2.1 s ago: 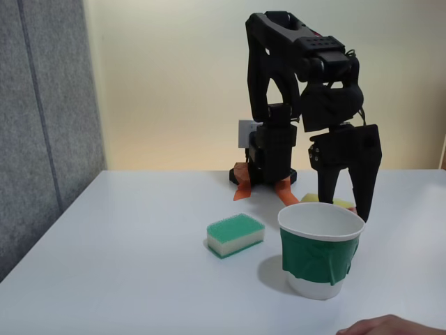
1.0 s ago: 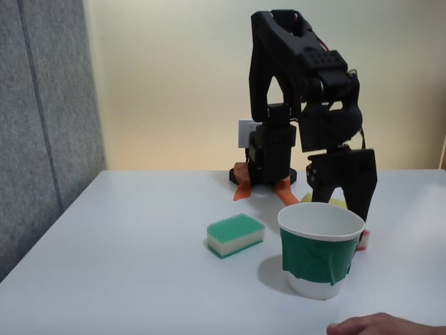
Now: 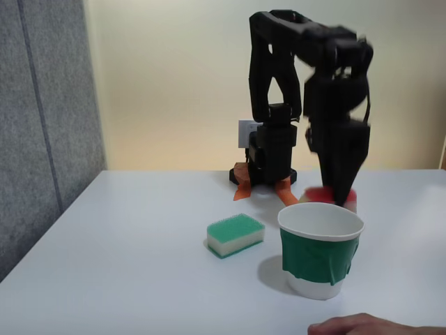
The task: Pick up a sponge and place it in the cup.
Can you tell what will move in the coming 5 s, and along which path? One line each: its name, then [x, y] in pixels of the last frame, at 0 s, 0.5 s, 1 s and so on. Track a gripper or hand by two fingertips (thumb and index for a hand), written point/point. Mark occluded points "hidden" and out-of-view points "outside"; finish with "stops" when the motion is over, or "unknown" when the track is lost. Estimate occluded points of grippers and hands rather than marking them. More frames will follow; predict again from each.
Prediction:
red and white sponge: [328, 202] [323, 171] [316, 164] [329, 177] [323, 211] [323, 235] stops
black robot gripper: [329, 197]/[339, 208] [320, 165]/[333, 178] [311, 159]/[328, 172] [318, 170]/[345, 182] [302, 187]/[342, 193] [294, 186]/[330, 188] [289, 177]/[299, 180] [283, 197]/[286, 202] [281, 208]/[283, 214] [276, 210]/[277, 216] [273, 209]/[273, 214]
human hand on the left: [309, 329]/[334, 334] [309, 327]/[333, 334] [312, 325]/[343, 334] [313, 325]/[346, 334] [326, 327]/[356, 334] [347, 329]/[369, 334] [349, 330]/[361, 334] [349, 325]/[355, 334] [329, 327]/[340, 334] [331, 332]/[344, 334] [335, 326]/[342, 334]

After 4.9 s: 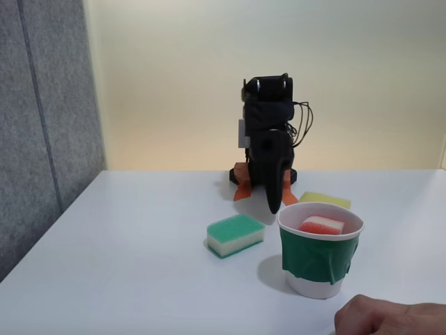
red and white sponge: [321, 236] [321, 236] [321, 236] [321, 236] [321, 236] [321, 236] [323, 236] [325, 232] [320, 221] [317, 213] [316, 209]
green and white paper cup: [321, 249] [321, 249] [321, 249] [321, 249] [321, 249] [321, 249] [323, 249] [325, 243] [319, 235] [316, 233] [316, 232]
human hand on the left: [337, 326]/[344, 334] [325, 327]/[334, 334] [339, 333]/[334, 334] [331, 331]/[326, 334] [328, 331]/[324, 334] [301, 332]/[310, 334] [278, 333]/[295, 334] [270, 334]/[286, 334] [260, 334]/[279, 334] [254, 334]/[275, 334] [258, 334]/[275, 334]
human hand on the right: outside outside outside outside outside outside [395, 197]/[353, 204] [351, 224]/[311, 225] [344, 213]/[307, 215] [341, 205]/[304, 207] [341, 201]/[304, 202]

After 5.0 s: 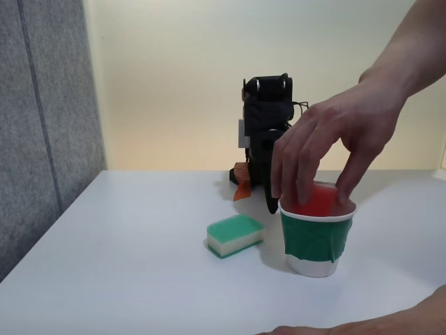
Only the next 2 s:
red and white sponge: [316, 209] [324, 120] [370, 234] [381, 236] [404, 209]
yellow sponge: hidden hidden hidden [343, 224] [374, 231]
human hand on the left: [258, 334]/[275, 334] [260, 334]/[278, 334] [257, 334]/[275, 334] [242, 334]/[265, 334] outside
human hand on the right: [341, 201]/[304, 202] [349, 103]/[308, 106] [395, 223]/[369, 204] [401, 241]/[359, 202] [412, 196]/[392, 198]

